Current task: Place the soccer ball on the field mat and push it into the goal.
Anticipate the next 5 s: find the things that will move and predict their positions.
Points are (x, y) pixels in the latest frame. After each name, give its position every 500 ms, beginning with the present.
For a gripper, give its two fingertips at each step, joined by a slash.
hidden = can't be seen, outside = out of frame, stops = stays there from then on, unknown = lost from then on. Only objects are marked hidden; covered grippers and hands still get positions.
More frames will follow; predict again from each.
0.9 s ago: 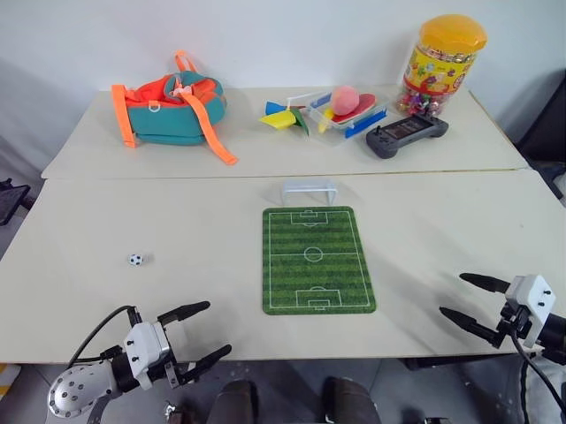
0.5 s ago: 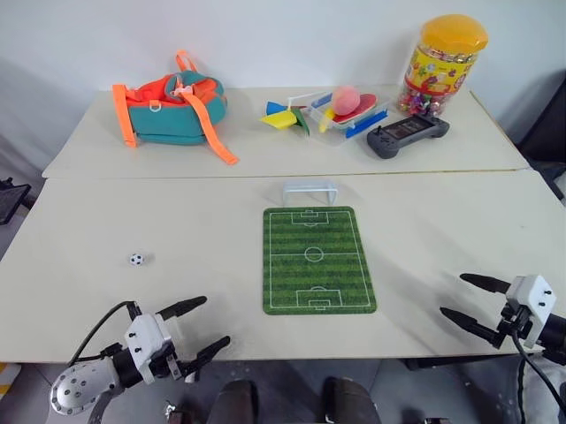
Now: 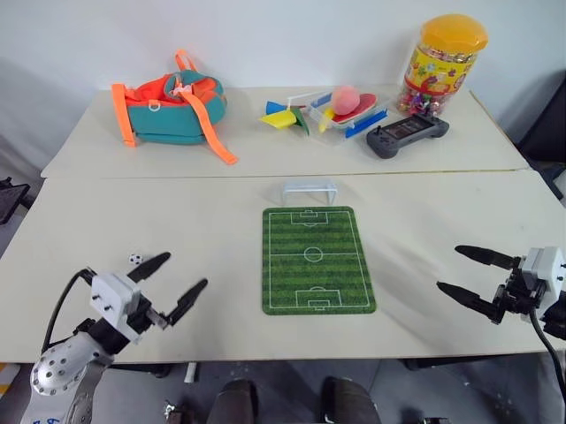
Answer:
small black and white soccer ball: (135, 260) (135, 260) (141, 259) (167, 258) (274, 276) (317, 294) stops
left gripper: (170, 254)/(207, 281) (115, 235)/(162, 235) (123, 255)/(166, 256) (162, 252)/(182, 254) (280, 269)/(288, 282) (325, 286)/(332, 302) (327, 290)/(334, 305) (326, 284)/(337, 311) (326, 261)/(343, 305) (324, 296)/(330, 319) (327, 309)/(331, 316)
right gripper: (455, 248)/(437, 283) (446, 249)/(428, 283) (444, 249)/(426, 283) (442, 249)/(426, 283) (443, 269)/(431, 310) (453, 293)/(442, 338) (458, 294)/(446, 340) (459, 291)/(445, 336) (458, 289)/(444, 333) (456, 283)/(443, 328) (454, 291)/(438, 333)

